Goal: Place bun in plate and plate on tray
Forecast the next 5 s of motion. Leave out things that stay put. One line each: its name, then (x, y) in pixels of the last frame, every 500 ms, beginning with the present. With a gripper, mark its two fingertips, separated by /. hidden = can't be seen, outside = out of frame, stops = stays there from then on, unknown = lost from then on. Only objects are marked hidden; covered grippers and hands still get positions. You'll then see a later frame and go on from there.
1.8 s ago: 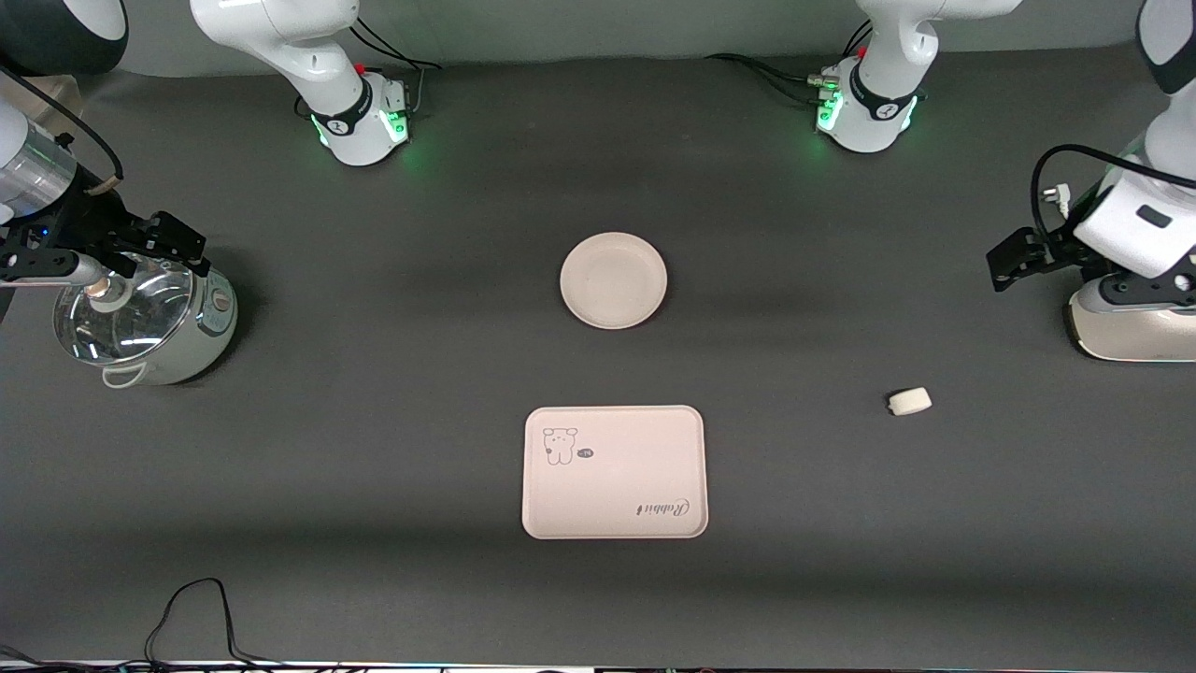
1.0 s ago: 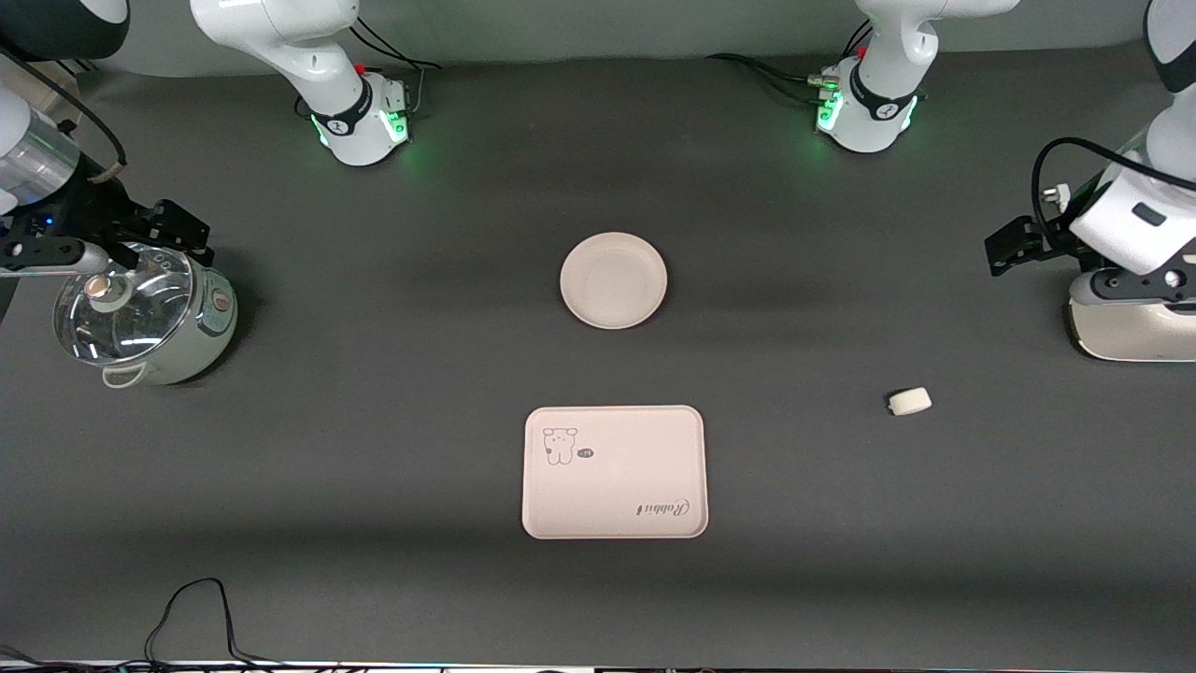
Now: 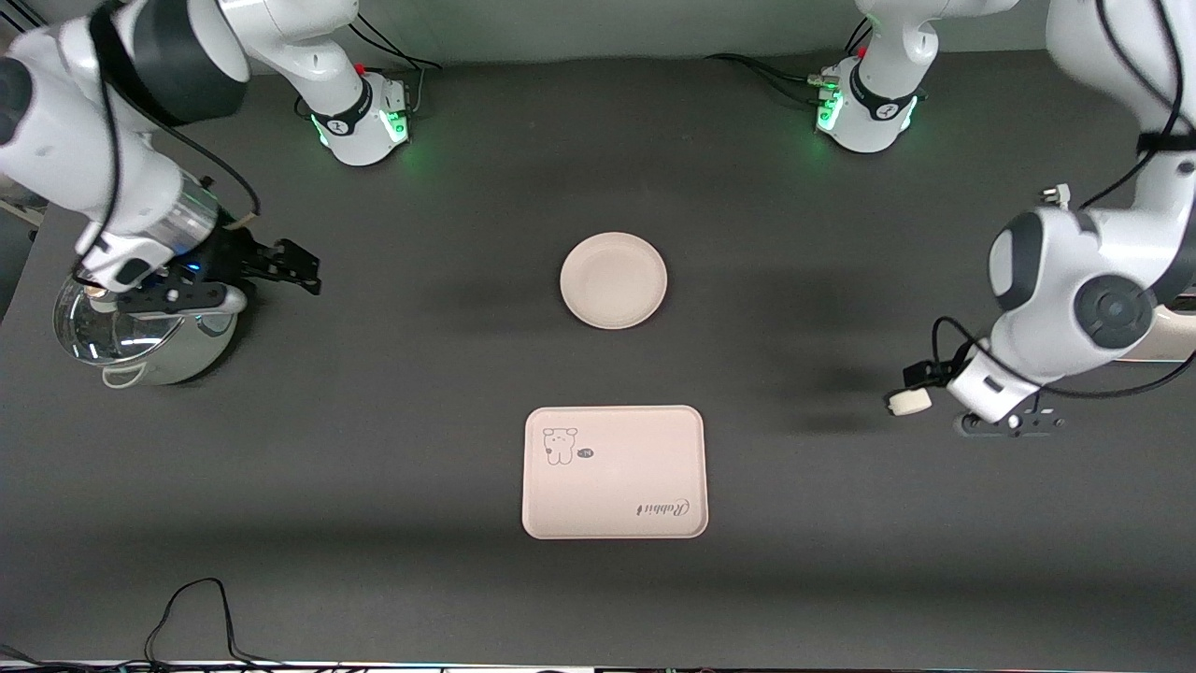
small white bun: (910, 400) hidden hidden hidden hidden (1004, 322) (897, 312) hidden hidden hidden hidden
robot's left gripper: (915, 385)/(973, 383) (905, 407)/(957, 403) (887, 407)/(935, 400) (896, 409)/(921, 405) (930, 405)/(940, 403) (1018, 341)/(1034, 339) (894, 318)/(909, 316) (697, 304)/(710, 300) (617, 282)/(628, 278) (603, 283)/(625, 276) (619, 313)/(666, 294)
robot's right gripper: (257, 294)/(317, 290) (309, 310)/(363, 306) (340, 313)/(393, 307) (361, 316)/(414, 310) (367, 319)/(420, 313) (373, 317)/(425, 311) (394, 318)/(446, 311) (397, 326)/(448, 319) (415, 331)/(466, 324) (445, 334)/(494, 327) (458, 341)/(506, 334)

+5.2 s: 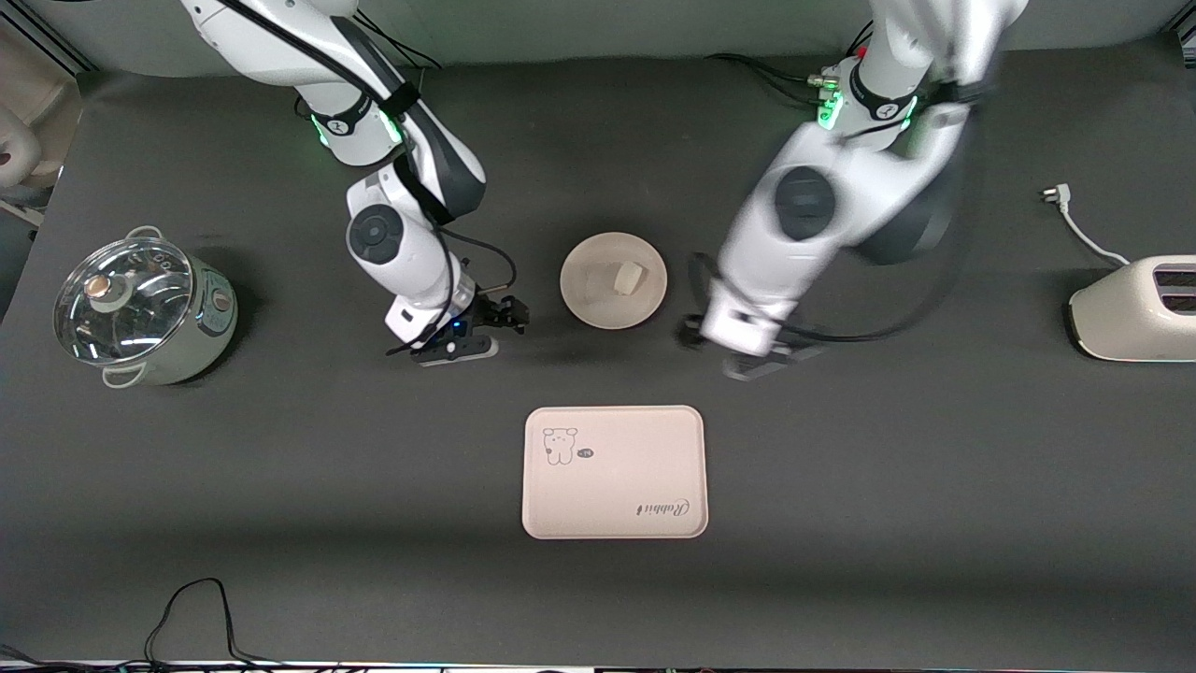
small white bun: (628, 279) (628, 279) (628, 279) (628, 279) (633, 284) (635, 320) (635, 372) (635, 423) (638, 453) (641, 474) (643, 485)
round beige plate: (613, 280) (613, 280) (613, 280) (613, 280) (618, 286) (619, 322) (617, 372) (615, 423) (618, 453) (622, 474) (624, 485)
robot's left gripper: (697, 346)/(751, 325) (944, 397)/(1011, 380) (989, 343)/(1063, 326) (987, 309)/(1062, 293) (982, 309)/(1058, 294) (980, 314)/(1055, 300) (983, 317)/(1058, 303) (977, 317)/(1051, 304) (965, 321)/(1039, 309) (955, 322)/(1028, 311) (953, 325)/(1026, 314)
robot's right gripper: (472, 337)/(520, 329) (518, 305)/(564, 299) (542, 288)/(584, 284) (556, 288)/(575, 286) (568, 288)/(570, 288) (576, 293)/(578, 293) (584, 325)/(586, 325) (561, 404)/(564, 404) (558, 469)/(560, 470) (566, 474)/(570, 475) (548, 479)/(587, 484)

